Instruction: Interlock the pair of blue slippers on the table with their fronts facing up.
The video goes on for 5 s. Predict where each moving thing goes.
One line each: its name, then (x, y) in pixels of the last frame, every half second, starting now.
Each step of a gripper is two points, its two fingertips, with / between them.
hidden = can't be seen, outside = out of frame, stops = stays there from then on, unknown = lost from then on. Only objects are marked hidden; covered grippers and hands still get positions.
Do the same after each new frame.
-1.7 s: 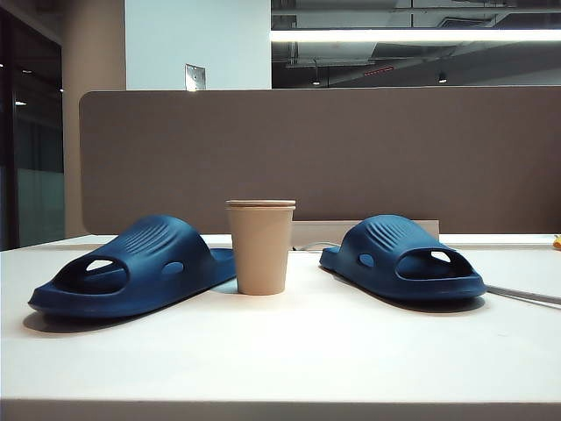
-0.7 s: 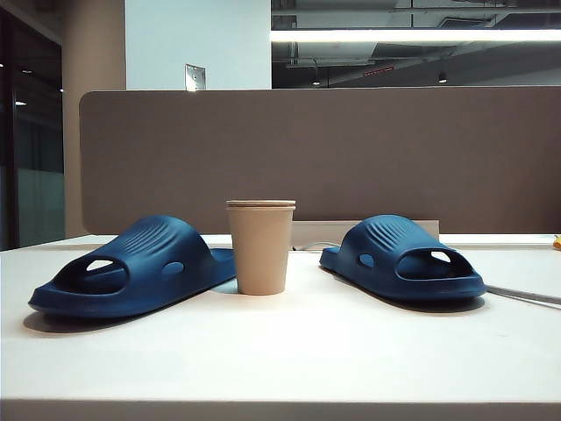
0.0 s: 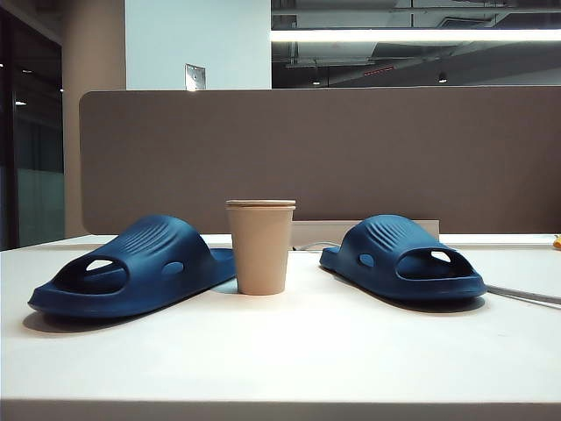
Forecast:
blue slipper: (139, 268) (139, 268) (139, 268) (139, 268) (139, 268) (139, 268) (139, 268) (139, 268) (141, 267) (145, 266) (152, 268)
stacked paper cups: (261, 246) (261, 246) (261, 246) (261, 246) (261, 246) (261, 246) (261, 246) (261, 246) (261, 246) (264, 247) (278, 248)
robot's left gripper: outside outside outside (7, 210)/(16, 204) (29, 247)/(46, 232) (19, 270)/(46, 247) (4, 305)/(45, 272) (18, 294)/(56, 261) (35, 305)/(70, 271) (54, 308)/(70, 290) (58, 302)/(67, 291)
robot's right gripper: outside outside outside outside outside outside outside (487, 188)/(488, 189) (420, 190)/(420, 191) stops

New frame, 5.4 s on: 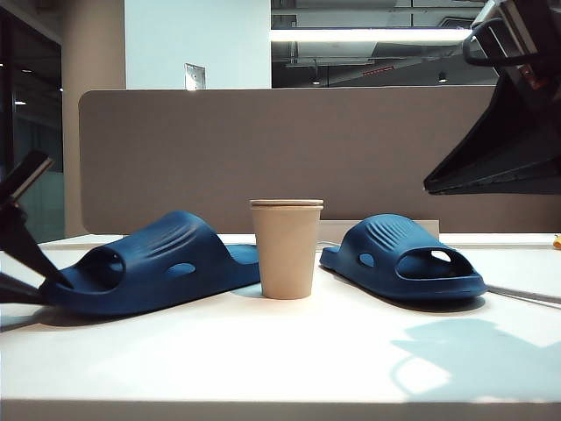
blue slipper: (155, 267) (126, 232) (96, 197) (105, 169) (113, 140) (117, 125) stops
blue slipper: (401, 261) (401, 261) (401, 261) (401, 261) (401, 261) (401, 261) (401, 261) (401, 261) (401, 260) (395, 256) (389, 254)
stacked paper cups: (287, 248) (287, 248) (287, 248) (287, 248) (298, 249) (319, 251) stops
robot's left gripper: (59, 296)/(67, 286) (63, 256)/(68, 252) outside outside outside outside outside stops
robot's right gripper: (419, 188)/(420, 188) (437, 198)/(437, 199) (465, 241)/(476, 249) (470, 265)/(499, 284) (456, 263)/(482, 283) (449, 268)/(479, 295) (431, 280)/(459, 310) (426, 282)/(451, 313) (436, 280)/(460, 311) (426, 276)/(447, 307) (429, 283)/(438, 296)

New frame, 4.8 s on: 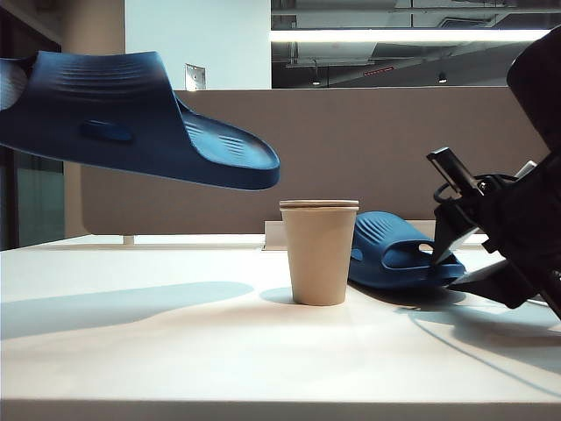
blue slipper: (115, 124) (115, 123) (116, 120) (118, 108) (126, 78) (144, 36) (162, 34) (154, 143) (140, 204) (124, 238) (113, 255)
blue slipper: (390, 253) (387, 255) (390, 249) (398, 226) (414, 193) (446, 162) (449, 125) (445, 93) (439, 93) (434, 111) (433, 143)
robot's right gripper: (424, 276)/(441, 301) (429, 283)/(438, 296) (441, 281)/(446, 287) (453, 234)/(455, 238) (510, 182)/(513, 185) (558, 138)/outside outside outside outside outside outside

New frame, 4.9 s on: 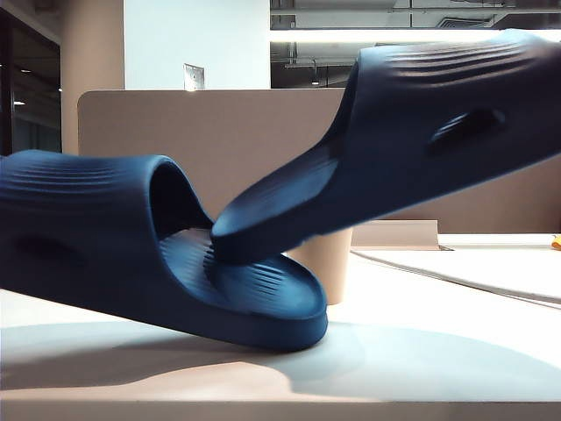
blue slipper: (110, 253) (141, 270) (153, 283) (157, 292) (162, 299) (181, 298) (182, 292) (189, 297) (192, 297) (196, 295) (203, 292)
blue slipper: (432, 139) (440, 173) (434, 204) (418, 225) (400, 240) (380, 251) (350, 259) (348, 257) (348, 255) (350, 256) (355, 254)
robot's left gripper: outside outside outside outside (0, 281)/(5, 278) (31, 287)/(36, 284) (41, 275)/(45, 272) (46, 293)/(51, 290) (48, 292)/(53, 289) (53, 289)/(58, 286) (52, 290)/(57, 287)
robot's right gripper: outside outside outside outside (548, 217)/(554, 219) (522, 239)/(527, 242) (475, 266)/(480, 268) (472, 266)/(477, 268) (469, 263)/(473, 264) (464, 265)/(468, 267) (461, 272)/(465, 273)

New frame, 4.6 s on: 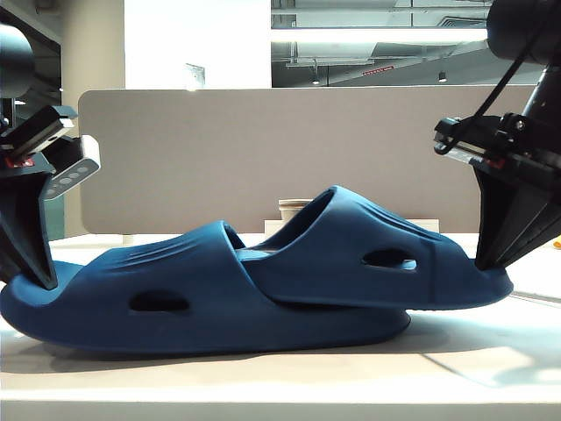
blue slipper: (197, 295) (205, 291) (213, 288) (217, 289) (207, 293) (201, 292) (199, 296) stops
blue slipper: (351, 257) (357, 253) (363, 249) (373, 250) (363, 249) (352, 247) (344, 242) stops
robot's left gripper: (54, 288)/(59, 285) (52, 289)/(57, 286) (58, 287)/(62, 283) (63, 283)/(68, 281) (55, 288)/(59, 285) (49, 288)/(59, 284) (33, 291)/(56, 285) (52, 208)/(81, 200) outside outside outside
robot's right gripper: (463, 273)/(468, 275) (455, 269)/(468, 274) (437, 251)/(471, 261) (449, 224)/(480, 229) (492, 48)/(522, 54) (544, 7)/outside (544, 4)/outside outside outside outside outside

